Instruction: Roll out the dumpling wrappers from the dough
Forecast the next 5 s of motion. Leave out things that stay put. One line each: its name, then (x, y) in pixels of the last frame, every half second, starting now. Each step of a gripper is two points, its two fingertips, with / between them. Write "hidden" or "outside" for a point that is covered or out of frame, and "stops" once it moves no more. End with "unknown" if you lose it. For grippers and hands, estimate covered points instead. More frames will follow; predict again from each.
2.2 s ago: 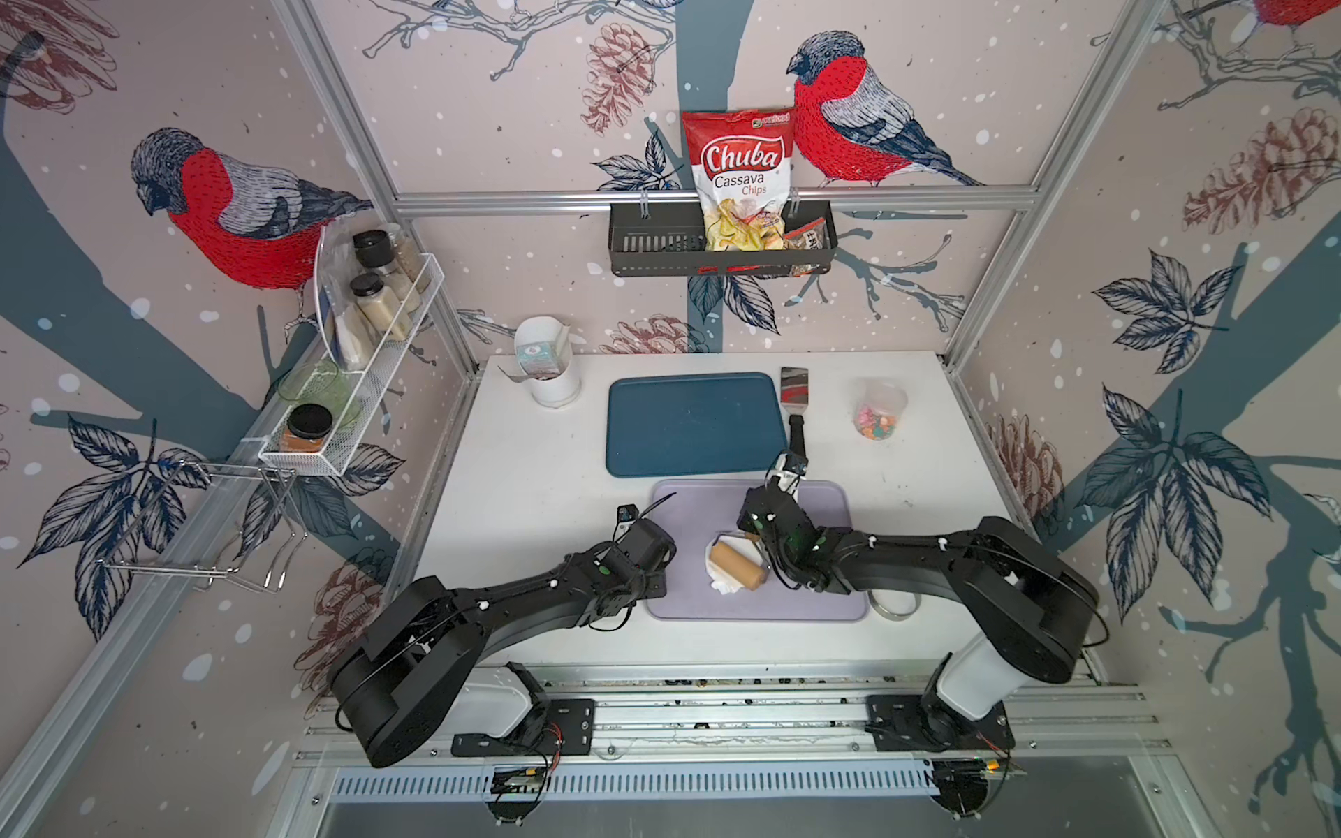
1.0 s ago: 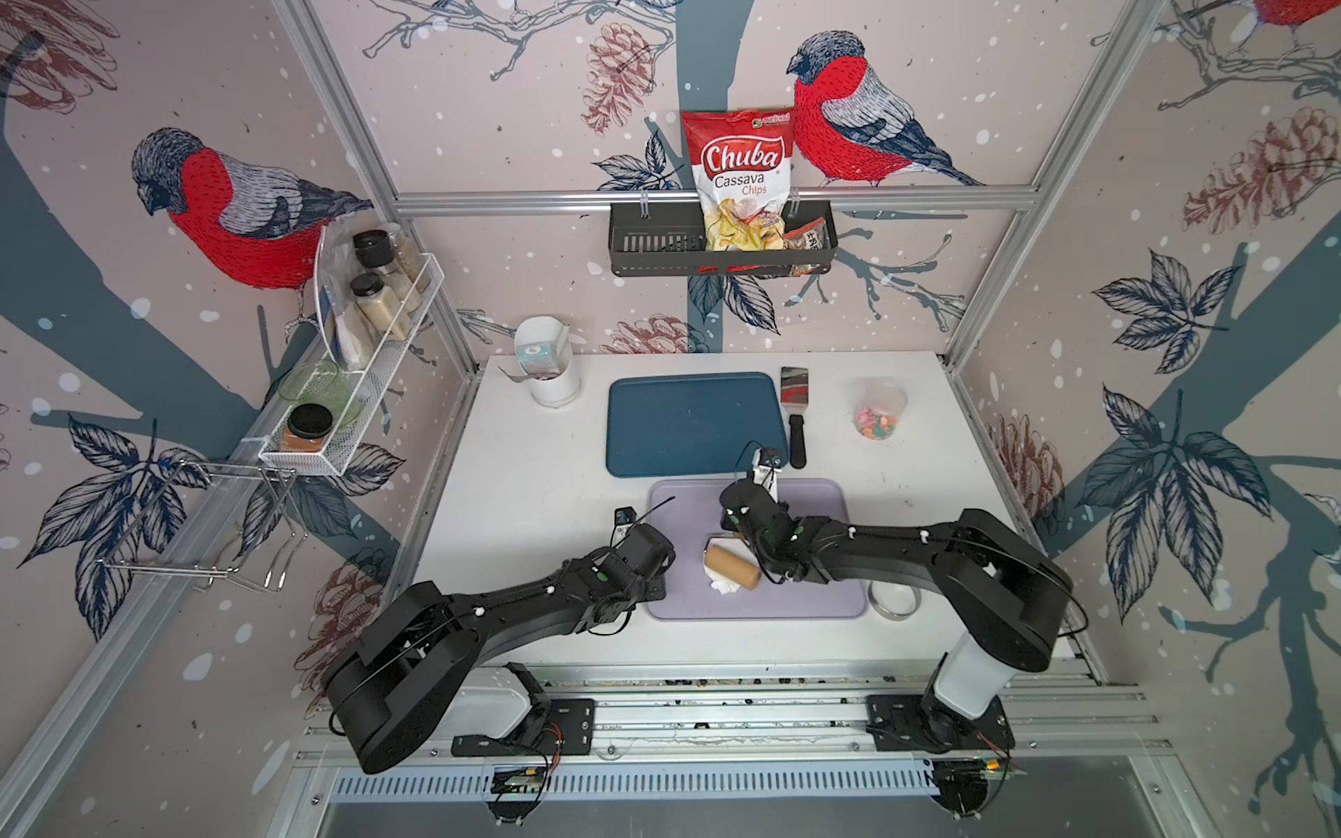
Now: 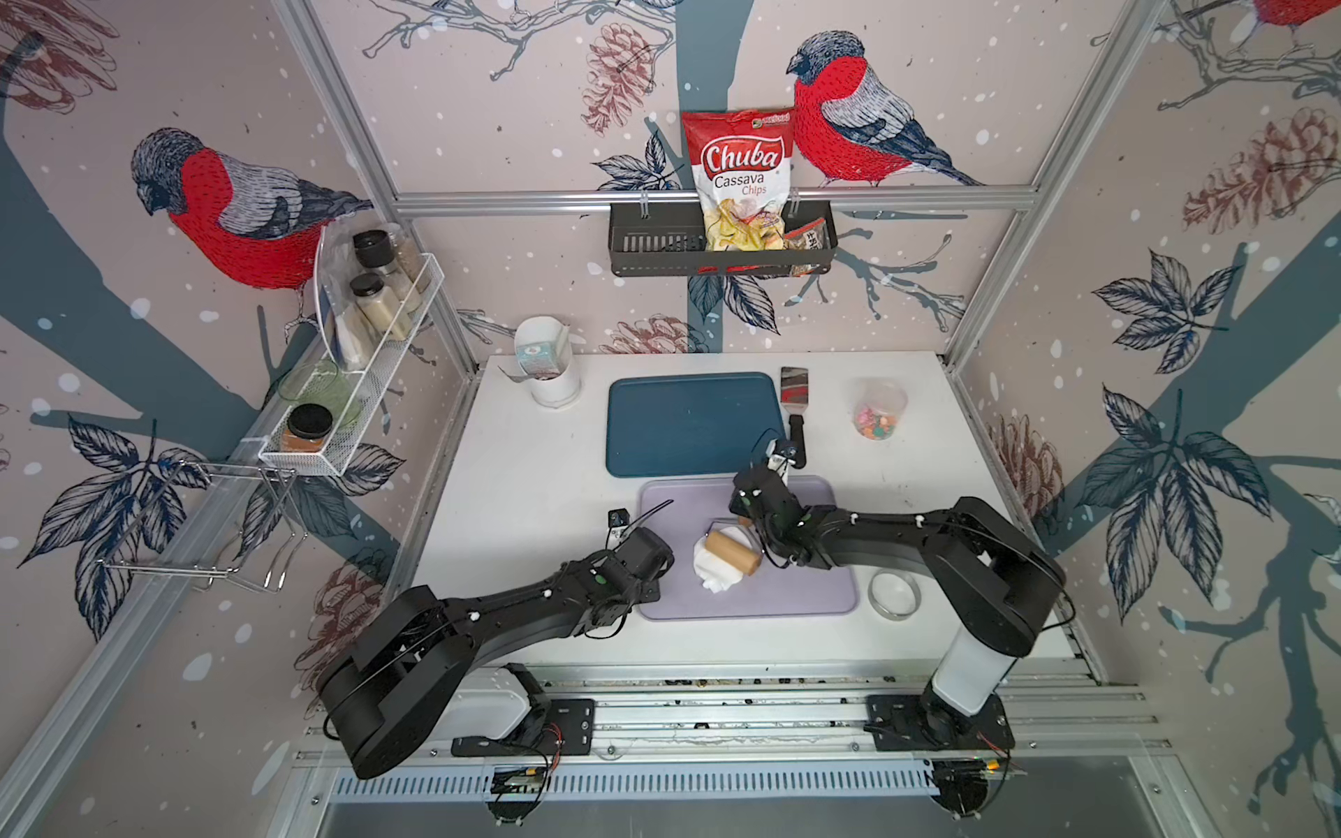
wooden dough roller: (740, 545) (737, 545) (734, 531) (738, 511) (740, 516) (740, 517) (740, 518) (741, 520) (743, 522) (754, 518) (762, 513)
robot's left gripper: (637, 575)/(638, 574) (636, 574)/(638, 574) (632, 575)/(640, 573) (643, 513)/(671, 513) (712, 478)/(739, 498) (735, 478)/(758, 500) (751, 480)/(758, 487) (744, 484)/(753, 495) (751, 491)/(760, 503) (711, 484)/(739, 507) (621, 555)/(649, 553)
robot's right gripper: (746, 479)/(759, 483) (749, 474)/(761, 479) (741, 468)/(754, 473) (753, 451)/(764, 457) (747, 449)/(759, 455) (744, 451)/(755, 457) (746, 452)/(757, 457) (747, 446)/(776, 452) (746, 468)/(754, 466) (775, 455)/(787, 456) (773, 475)/(786, 481)

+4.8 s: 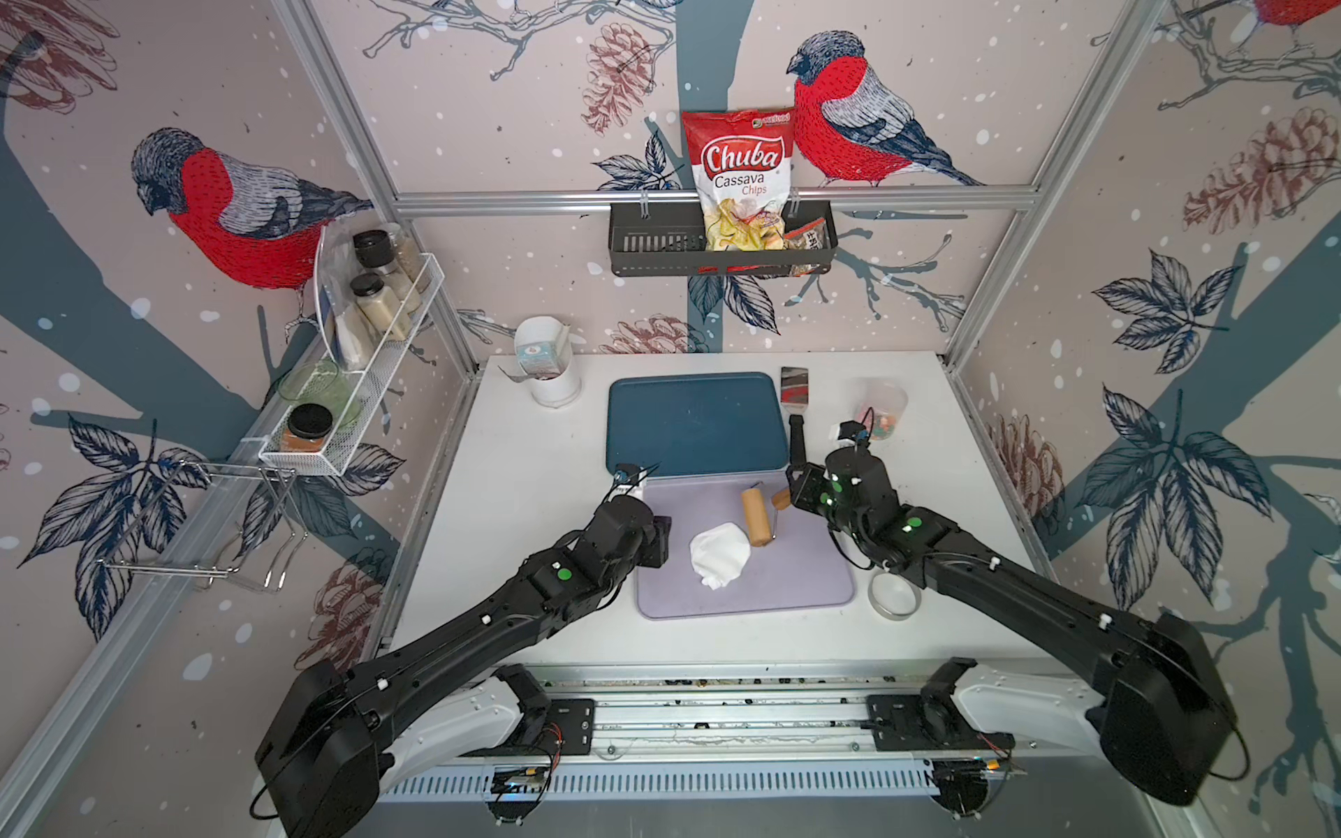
wooden dough roller: (769, 509) (752, 520) (735, 530) (734, 529) (738, 524) (742, 520) (752, 541) (719, 547) (735, 545) (727, 552) (750, 548)
robot's left gripper: (637, 519)/(668, 521) (627, 573)/(649, 571) (638, 570)/(644, 570) stops
robot's right gripper: (788, 470)/(800, 474) (765, 485)/(778, 492) (758, 494)/(771, 501) (760, 489)/(774, 495) (751, 489)/(765, 494) (747, 481)/(761, 484) (754, 493)/(769, 496) (738, 498)/(751, 503) (757, 496)/(770, 502) (765, 497)/(778, 503) (769, 502)/(783, 508)

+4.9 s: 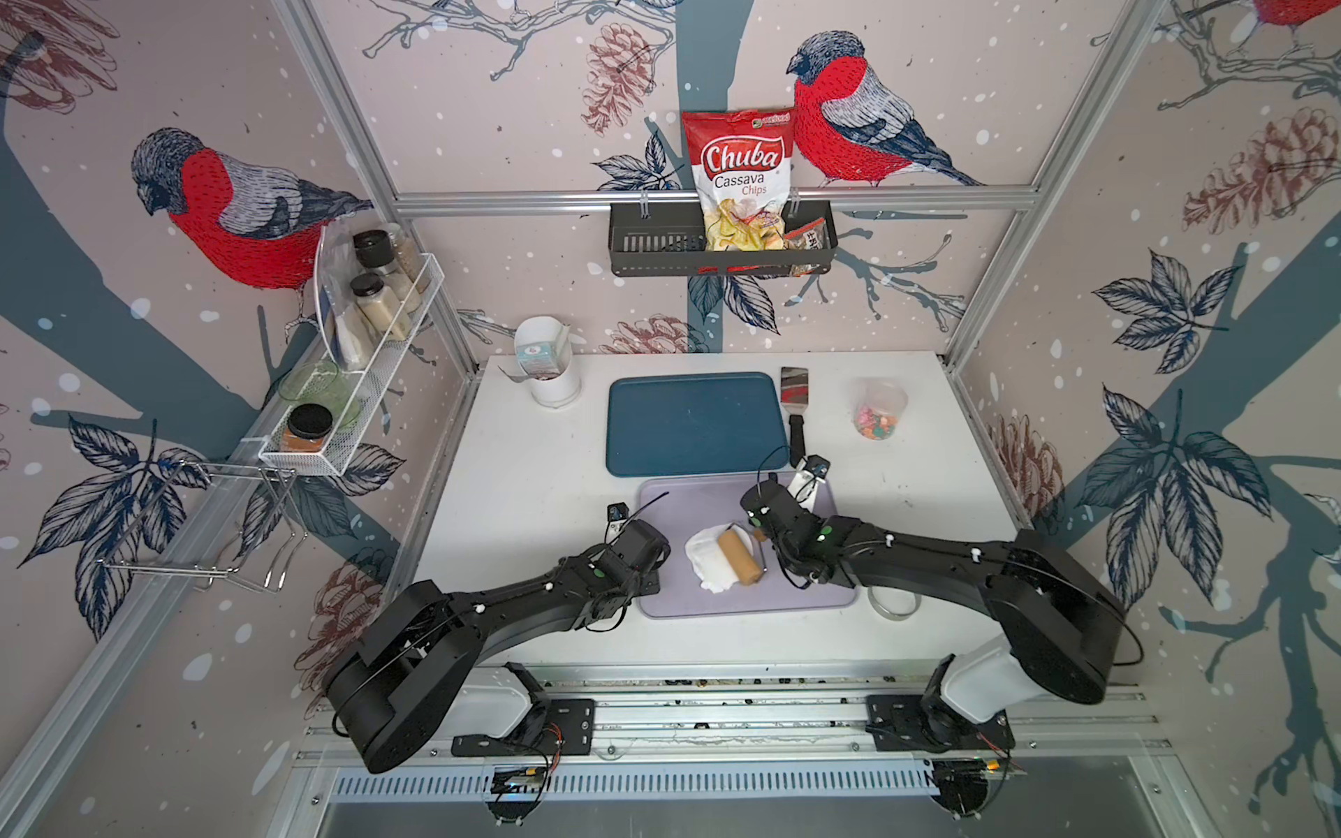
wooden dough roller: (748, 549) (758, 545) (769, 541) (753, 526) (742, 538) (735, 549) (730, 554) (724, 560) (723, 561) (733, 550) (747, 533)
robot's right gripper: (770, 499)/(783, 505) (790, 501)/(803, 507) (779, 513)/(793, 517) (759, 447)/(771, 453) (743, 489)/(756, 494) (746, 492)/(759, 497) (756, 483)/(768, 489) (748, 487)/(761, 493) (736, 499)/(749, 504) (738, 494)/(751, 499) (747, 488)/(760, 493)

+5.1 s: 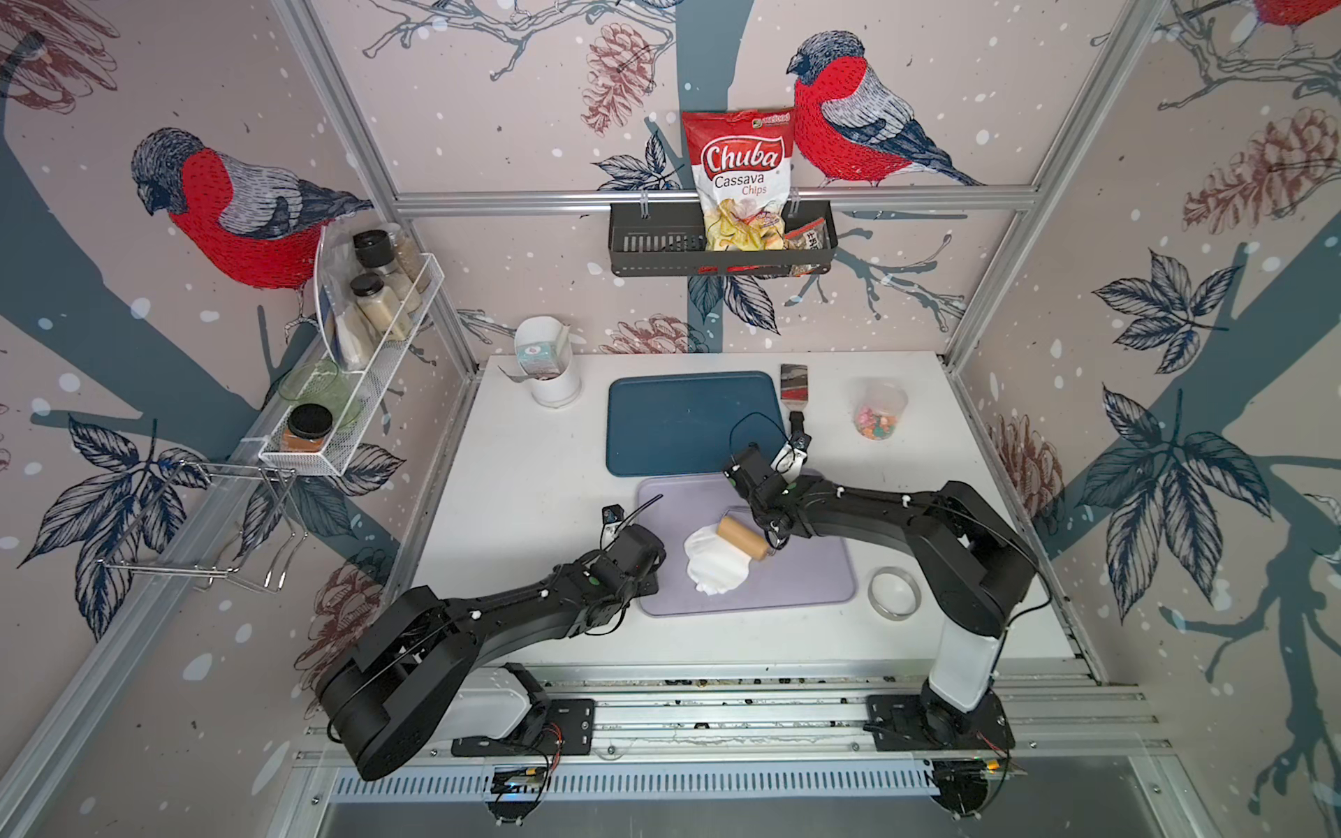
wooden dough roller: (750, 530) (733, 546) (729, 546) (727, 538) (747, 520) (740, 535) (731, 551) (729, 551) (728, 551) (730, 548) (736, 543)
robot's right gripper: (765, 476)/(777, 483) (759, 474)/(771, 479) (753, 470)/(766, 475) (751, 465)/(764, 470) (744, 474)/(758, 479) (736, 485)/(750, 489) (746, 484)/(759, 489) (752, 472)/(766, 477) (756, 470)/(769, 475) (739, 487)/(752, 491) (724, 501)/(738, 504)

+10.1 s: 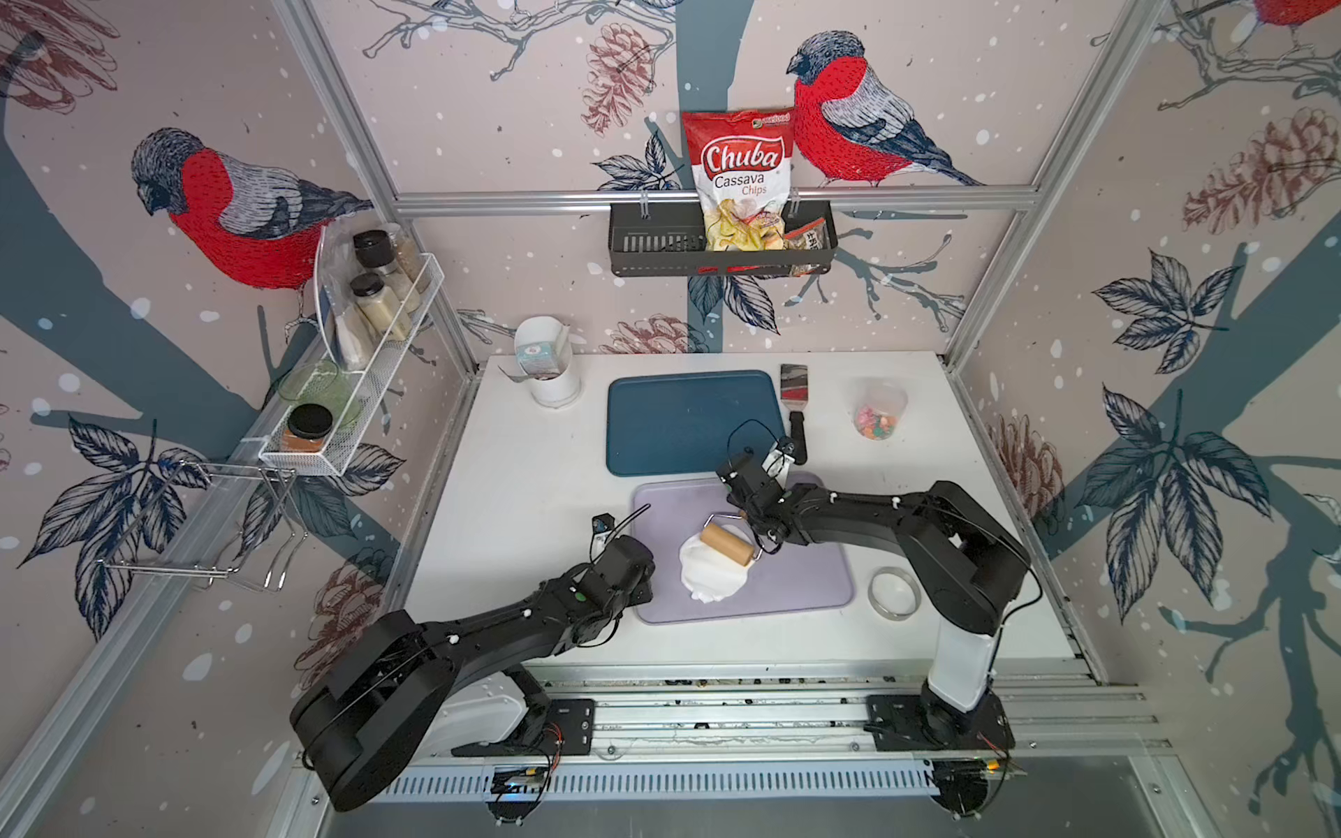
wooden dough roller: (735, 536) (723, 556) (744, 538) (746, 538) (759, 522) (826, 495) (867, 506) (909, 517) stops
robot's left gripper: (633, 572)/(635, 572) (634, 574)/(635, 573) (634, 573)/(636, 573) (634, 571)/(635, 571) (632, 569)/(639, 568) (630, 555)/(645, 553) (624, 546)/(640, 544) (624, 549)/(640, 547) (621, 548)/(638, 545) (623, 536)/(641, 534) (642, 531)/(658, 531)
robot's right gripper: (746, 482)/(759, 488) (755, 482)/(767, 488) (756, 482)/(768, 488) (759, 483)/(771, 489) (753, 459)/(765, 465) (878, 452)/(887, 463) (960, 506)/(967, 520) (947, 497)/(954, 510) (943, 487)/(958, 516) (890, 469)/(932, 506) (894, 559)/(929, 589)

